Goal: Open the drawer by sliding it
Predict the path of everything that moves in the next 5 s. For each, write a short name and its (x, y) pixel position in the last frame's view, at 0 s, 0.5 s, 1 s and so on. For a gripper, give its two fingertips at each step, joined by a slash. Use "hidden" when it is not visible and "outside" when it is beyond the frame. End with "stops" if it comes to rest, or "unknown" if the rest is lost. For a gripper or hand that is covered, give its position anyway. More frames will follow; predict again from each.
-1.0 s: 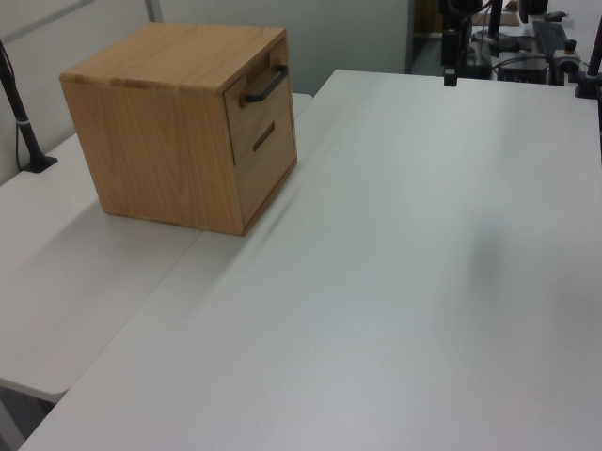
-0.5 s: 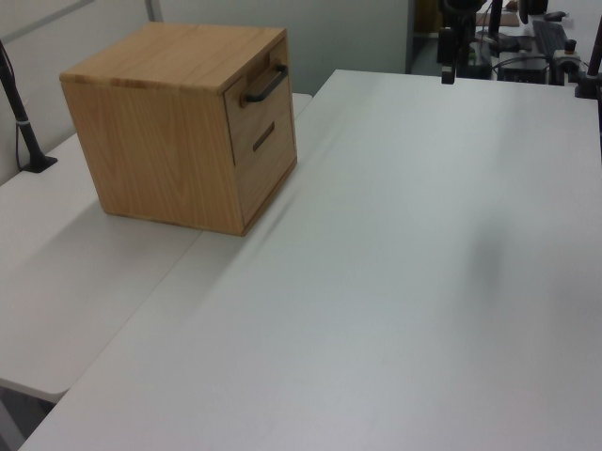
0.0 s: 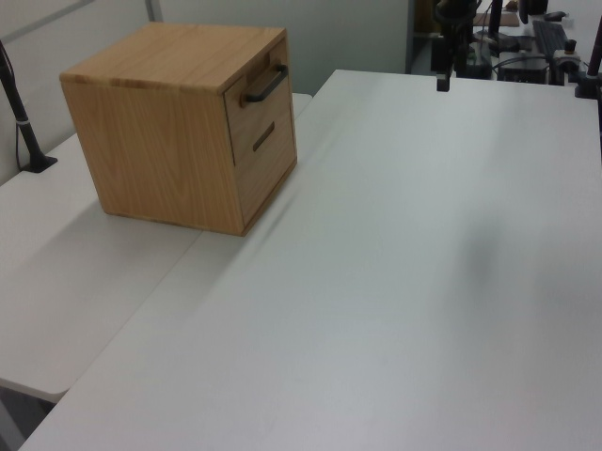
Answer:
wooden drawer with black handle: (202, 91) (202, 91) (202, 91) (202, 91) (202, 91) (202, 91) (202, 91) (202, 91) (210, 92) (234, 95) (268, 98)
gripper: (459, 73)/(443, 91) (439, 81)/(408, 95) (402, 81)/(360, 78) (357, 89)/(319, 69) (311, 86)/(281, 55) (291, 88)/(269, 58) (284, 97)/(272, 80) (277, 87)/(273, 81) (280, 87)/(276, 81) (312, 90)/(307, 84) (351, 95)/(346, 89)

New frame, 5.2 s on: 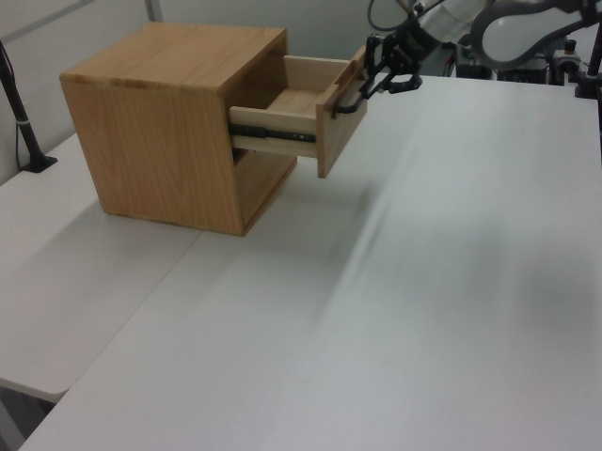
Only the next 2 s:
wooden drawer with black handle: (281, 100) (302, 102) stops
gripper: (366, 97)/(361, 91) (394, 106)/(381, 95) (415, 82)/(379, 56) (452, 66)/(406, 58) (470, 63)/(442, 78)

